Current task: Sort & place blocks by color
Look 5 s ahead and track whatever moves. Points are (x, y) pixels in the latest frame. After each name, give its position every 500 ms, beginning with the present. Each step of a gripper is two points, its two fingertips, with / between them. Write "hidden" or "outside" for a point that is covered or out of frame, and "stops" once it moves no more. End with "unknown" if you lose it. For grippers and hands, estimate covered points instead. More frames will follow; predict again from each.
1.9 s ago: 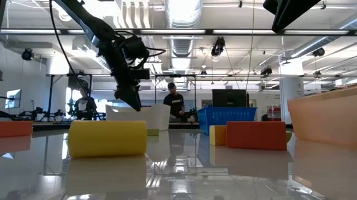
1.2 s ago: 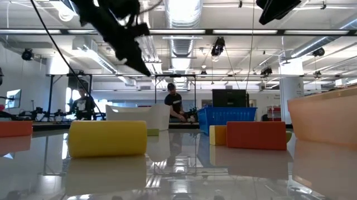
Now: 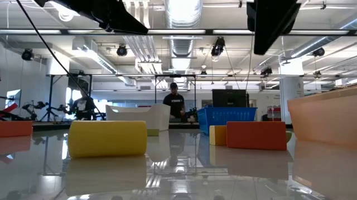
red rectangular block: (257, 136) (257, 136) (257, 136) (256, 136) (256, 136) (239, 93) (221, 83) (220, 100) (223, 118) hidden hidden
robot's left gripper: (145, 32)/(146, 31) (144, 30)/(145, 29) (144, 30)/(145, 29) (144, 30)/(145, 29) (144, 30)/(145, 29) (144, 29)/(145, 28) (144, 29)/(145, 28) (144, 29)/(145, 28) (144, 29)/(145, 28) (144, 29)/(145, 28) (135, 47)/(137, 45)
robot's right gripper: (259, 48)/(259, 55) (257, 95)/(251, 96) (255, 123)/(250, 117) (253, 139)/(249, 132) (248, 137)/(247, 134) (235, 70)/(233, 73) (219, 83)/(217, 83) (219, 100)/(217, 99) (220, 118)/(218, 116) (219, 111)/(216, 109) (218, 69)/(217, 69)

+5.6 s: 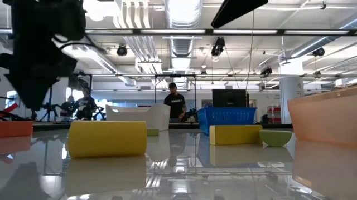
red rectangular block: (14, 129) (17, 129) (20, 129) (21, 129) (27, 128) (67, 104) (150, 31) (158, 2) (174, 1) (180, 3) (183, 7)
robot's left gripper: (29, 106)/(35, 108) (15, 114)/(20, 119) (34, 118)/(39, 120) (27, 113)/(36, 117) (26, 129)/(34, 133) (76, 111)/(80, 112) (160, 20)/(159, 14) outside outside outside (176, 15)/(177, 2)
robot's right gripper: (215, 27)/(213, 27) (215, 28)/(214, 28) (217, 33)/(216, 33) (218, 38)/(217, 38) (218, 38)/(217, 38) (212, 46)/(211, 46) (189, 18)/(190, 21) (177, 3)/(184, 18) outside/(181, 9) outside/(179, 5) (180, 7)/(183, 12)

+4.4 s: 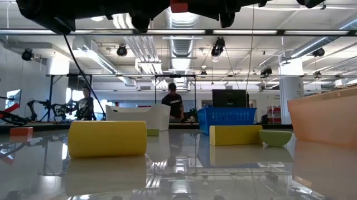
red rectangular block: (179, 2) (183, 7) (198, 38) (221, 87) hidden hidden hidden hidden hidden hidden hidden
robot's left gripper: outside (179, 12)/outside (150, 27)/(151, 20) (142, 27)/(144, 21) (141, 30)/(143, 25) (141, 30)/(144, 25) (137, 41)/(139, 38) (136, 64)/(138, 62) (140, 104)/(142, 104) (142, 128)/(144, 131) (144, 132)/(144, 134)
robot's right gripper: outside/(180, 6) (178, 3)/(180, 8) (208, 46)/(208, 47) (232, 89)/(230, 89) (234, 115)/(231, 114) (231, 119)/(227, 116) (228, 90)/(227, 90) (217, 49)/(216, 52) (214, 26)/(214, 29) (215, 28)/(214, 31) (215, 29)/(214, 32)

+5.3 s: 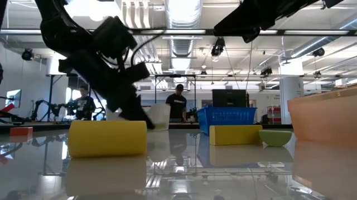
flat green block: (155, 127) (164, 79) (172, 31) (185, 2) (196, 1) hidden hidden (228, 28) hidden hidden hidden
robot's left gripper: (151, 125)/(152, 126) (180, 40)/(181, 36) (180, 8)/(181, 1) outside outside outside outside (207, 33)/(213, 21) (178, 51)/(183, 42) (177, 45)/(182, 35) (177, 45)/(182, 35)
robot's right gripper: (214, 29)/(214, 32) (217, 15)/(216, 18) outside outside outside outside outside (223, 12)/(221, 18) (340, 74)/(335, 79) (344, 105)/(335, 108) (338, 101)/(328, 106)

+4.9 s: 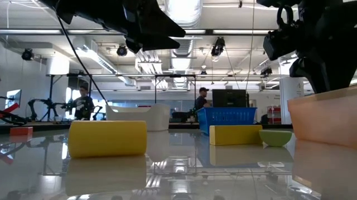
yellow rectangular block: (236, 135) (236, 135) (236, 135) (236, 135) (236, 135) (236, 135) (222, 111) (201, 55) (185, 3) (180, 6) (180, 6)
green half-round block: (276, 138) (276, 138) (276, 138) (276, 138) (276, 138) (282, 138) (288, 139) stops
robot's left gripper: (177, 45)/(182, 35) (176, 45)/(181, 34) (167, 21)/(170, 8) (163, 11)/outside (163, 12)/outside (163, 12)/outside (163, 12)/outside (160, 15)/(160, 1) (163, 13)/outside (183, 9)/outside (184, 11)/(186, 3)
robot's right gripper: (338, 101)/(328, 106) (331, 80)/(324, 88) (271, 54)/(266, 63) (238, 84)/(230, 87) (235, 123)/(225, 121) (229, 134)/(225, 133) (217, 116)/(216, 115) (186, 48)/(185, 48) outside outside outside

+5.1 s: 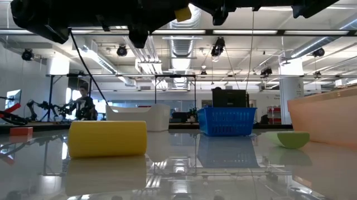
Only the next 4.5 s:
yellow rectangular block: (180, 6) (162, 35) (144, 66) (131, 94) (132, 102) hidden hidden hidden hidden hidden
robot's left gripper: (184, 10)/(185, 7) (178, 33)/(180, 31) (142, 72)/(143, 72) (127, 102)/(128, 102) (126, 103)/(130, 105) (133, 93)/(137, 94) (140, 66)/(142, 64) (131, 53)/(130, 47) (131, 51)/(130, 46) (133, 51)/(133, 48)
robot's right gripper: outside outside outside outside/(204, 5) outside/(204, 7) (204, 9)/(206, 17) (210, 1)/(210, 12) outside/(225, 4) (264, 31)/(252, 40) (292, 72)/(272, 80)

